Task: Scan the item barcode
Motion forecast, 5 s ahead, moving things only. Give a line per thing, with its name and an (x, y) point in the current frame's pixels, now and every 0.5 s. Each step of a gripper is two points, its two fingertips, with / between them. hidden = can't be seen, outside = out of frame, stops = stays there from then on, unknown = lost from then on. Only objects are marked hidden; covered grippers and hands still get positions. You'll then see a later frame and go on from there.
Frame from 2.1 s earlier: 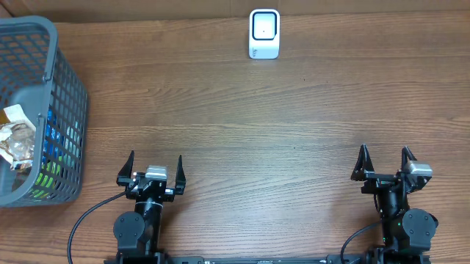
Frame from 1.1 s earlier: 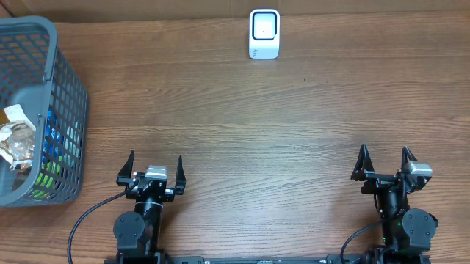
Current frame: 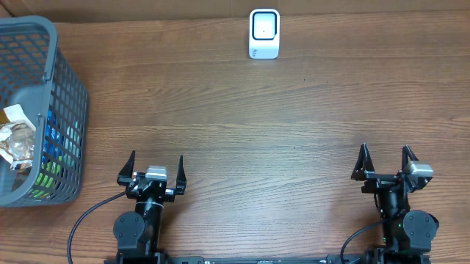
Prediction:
cream and brown snack pouch: (16, 137) (16, 137) (16, 137) (16, 137) hidden hidden (16, 137) (16, 137) (16, 137) (14, 128) (17, 120)
robot's left gripper: (137, 152)/(177, 156) (144, 151)/(184, 158) (145, 146)/(187, 157) (158, 117)/(197, 137) (149, 63)/(190, 79) (92, 38)/(145, 42) outside/(6, 87) outside/(7, 116) (19, 160)/(32, 144) (16, 145)/(16, 145) outside
robot's right gripper: (363, 144)/(403, 146) (359, 145)/(398, 144) (359, 145)/(400, 141) (366, 130)/(409, 127) (366, 95)/(407, 99) (357, 82)/(393, 86) (356, 85)/(392, 89) (355, 91)/(391, 96) (353, 91)/(388, 98) (352, 86)/(386, 93) (353, 79)/(387, 85)

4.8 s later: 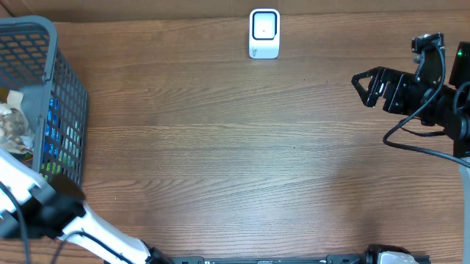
blue cookie packet: (52, 128) (52, 128) (52, 128) (51, 127) (47, 122) (51, 117) (53, 113) (54, 110) hidden hidden (145, 91)
cream and brown snack pouch: (13, 122) (20, 118) (20, 118) (20, 115) (19, 106) stops
light teal packet: (70, 144) (70, 144) (70, 144) (69, 142) (65, 136) (64, 133) (64, 133) (64, 133) (64, 133) (64, 133) hidden
green candy bag: (44, 177) (44, 177) (44, 177) (42, 174) (38, 168) stops
robot's left gripper: outside outside outside outside/(2, 115) (9, 135)/(30, 110) (32, 121)/(55, 100) (50, 111)/(69, 96) (59, 110)/(62, 108) (35, 92)/(35, 91) outside (176, 77)/(177, 77)
robot's right gripper: (353, 79)/(387, 85) (352, 79)/(387, 85) (352, 81)/(386, 88) (351, 87)/(385, 94) stops

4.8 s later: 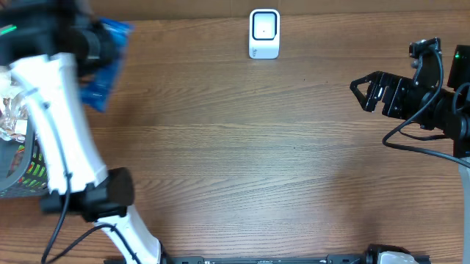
blue cookie packet: (105, 65) (205, 130) (211, 131) stops
cream and brown snack pouch: (18, 104) (18, 104) (18, 104) (18, 104) (18, 104) (19, 104) (18, 104) (22, 106) (37, 110) (32, 111) (31, 111)
robot's left gripper: (116, 57)/(117, 57) (197, 108)/(211, 104) (137, 45)/(166, 33) outside/(7, 77) outside (4, 137)/(25, 108) (24, 145)/(43, 117) (38, 130)/(38, 130) (2, 97)/(2, 97) outside (6, 110)/(38, 90)
robot's right gripper: (351, 86)/(385, 93) (348, 86)/(381, 95) (348, 86)/(381, 95) (347, 89)/(380, 98) (347, 89)/(380, 98) stops

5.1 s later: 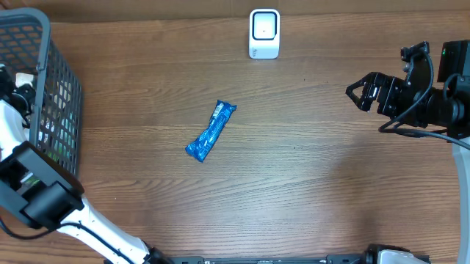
cream and brown snack pouch: (31, 111) (32, 111) (35, 114) (35, 114) (35, 113) (31, 110) (20, 100) (41, 86) (111, 67) (162, 72) (184, 116)
light teal packet: (64, 133) (64, 133) (64, 133) (64, 133) (64, 132) (62, 129) (62, 124) stops
robot's left gripper: (13, 113)/(44, 94) (39, 113)/(46, 110) (46, 113)/(46, 113) outside (22, 117)/(51, 97) (44, 123)/(54, 116) (45, 117)/(46, 116) outside (77, 17)/(79, 17) (191, 81)/(192, 81) (185, 114)/(204, 110)
robot's right gripper: (347, 91)/(379, 102) (347, 91)/(379, 102) (347, 91)/(379, 101) (347, 91)/(379, 102) (347, 89)/(380, 99) (346, 88)/(378, 99) (345, 90)/(376, 101) (345, 85)/(377, 96) (353, 66)/(387, 74) (353, 67)/(387, 75) (354, 70)/(388, 78)

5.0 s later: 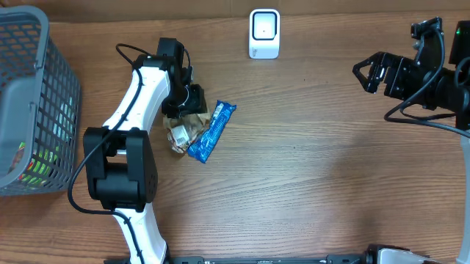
light teal packet: (62, 121) hidden (62, 121) (62, 121) (62, 121) (59, 121) (53, 115) (46, 109) (34, 70) (137, 77) (218, 115)
robot's left gripper: (185, 114)/(204, 110) (105, 50)/(133, 41) outside outside/(5, 100) (40, 119)/(61, 101) (54, 125)/(72, 110) (67, 127)/(74, 122) (47, 106)/(48, 105) outside (168, 69)/(169, 69) (233, 122)/(234, 123)

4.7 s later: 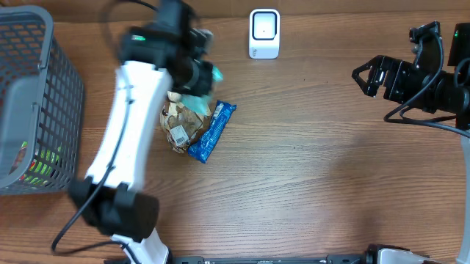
light teal packet: (198, 89) (231, 131) (232, 134) stops
green candy bag: (35, 164) (35, 164) (35, 164) (35, 164) (35, 164) (35, 164) (37, 163) (38, 160) (25, 144) (9, 103) (92, 77)
robot's left gripper: (208, 90)/(209, 91) (229, 123)/(240, 125) (215, 109)/(225, 111) (63, 82)/(80, 75) outside (4, 168)/(22, 134) (9, 179)/(28, 145) (39, 178)/(58, 153) (45, 161)/(46, 160) outside (93, 67)/(99, 65)
robot's right gripper: (353, 75)/(388, 84) (354, 75)/(389, 84) (354, 75)/(389, 85) (354, 77)/(389, 87) (354, 77)/(389, 87) (354, 77)/(389, 87) (354, 75)/(389, 85) (354, 76)/(389, 86) (351, 76)/(385, 87) (348, 72)/(381, 82) (370, 73)/(411, 75)

